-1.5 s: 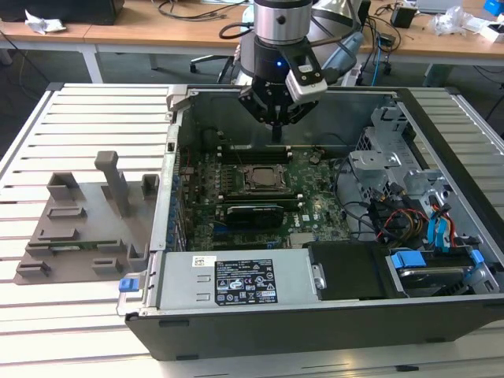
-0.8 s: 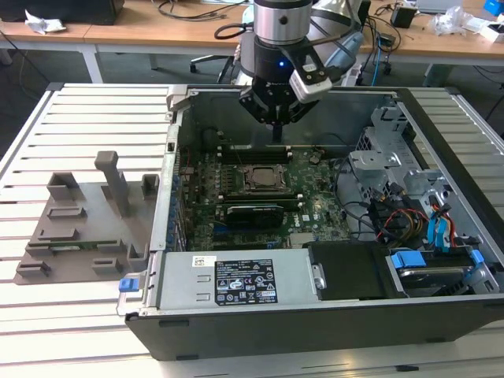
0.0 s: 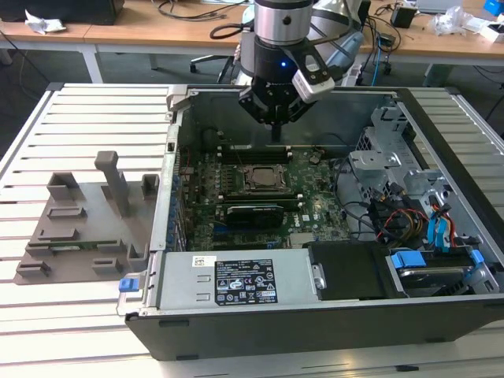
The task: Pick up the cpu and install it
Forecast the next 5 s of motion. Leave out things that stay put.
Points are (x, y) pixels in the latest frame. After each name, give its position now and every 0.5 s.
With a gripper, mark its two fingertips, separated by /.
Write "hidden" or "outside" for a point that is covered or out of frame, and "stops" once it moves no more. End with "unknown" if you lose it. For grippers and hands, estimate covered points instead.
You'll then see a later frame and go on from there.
metal CPU socket locking lever: (237, 155) (237, 155) (237, 155) (237, 155) (237, 155) (237, 155) (237, 155) (237, 155) (243, 156) (249, 157) (255, 158)
gripper: (275, 141)/(274, 141) (274, 140)/(274, 140) (273, 140)/(272, 140) (265, 140)/(265, 140) (260, 140)/(259, 140) (254, 140)/(253, 141) (241, 141)/(241, 141) (233, 140)/(233, 140) (228, 140)/(228, 140) stops

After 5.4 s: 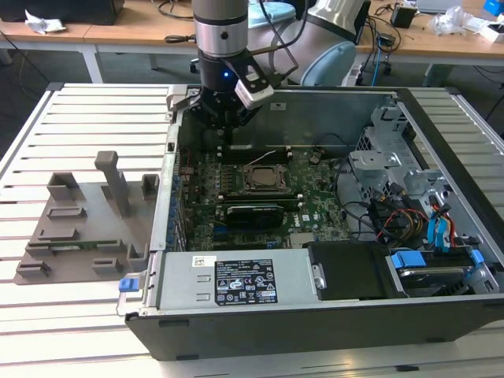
gripper: (229, 144)/(229, 144) (235, 144)/(234, 144) (243, 144)/(243, 144) (250, 145)/(250, 145) (251, 145)/(250, 145) (251, 146)/(251, 146) (252, 147)/(252, 147) (253, 149)/(253, 149) (253, 152)/(252, 152) stops

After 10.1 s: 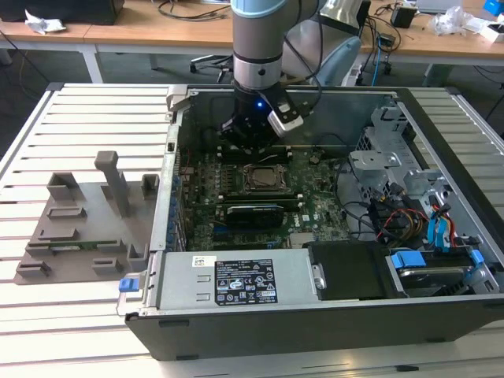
gripper: (254, 162)/(254, 162) (256, 162)/(256, 162) (258, 163)/(258, 163) (262, 164)/(261, 164) (265, 164)/(264, 164) (267, 165)/(267, 165) (268, 165)/(268, 165) (268, 165)/(268, 165) (268, 163)/(268, 163) (269, 163)/(269, 163) (270, 167)/(270, 167)

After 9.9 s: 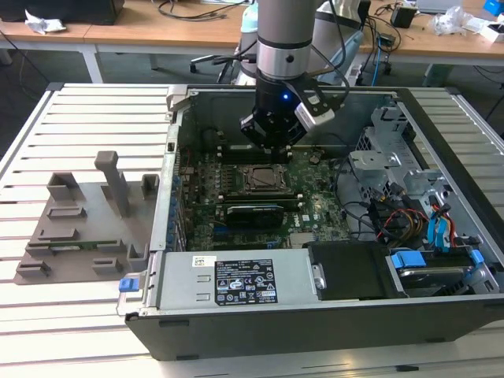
gripper: (274, 164)/(273, 164) (274, 170)/(274, 170) (275, 175)/(274, 175) (277, 178)/(276, 178) (277, 182)/(277, 182) (278, 185)/(277, 185) (277, 186)/(277, 186) (274, 185)/(273, 185) (268, 188)/(267, 188) (264, 192)/(263, 192) (255, 194)/(255, 194)

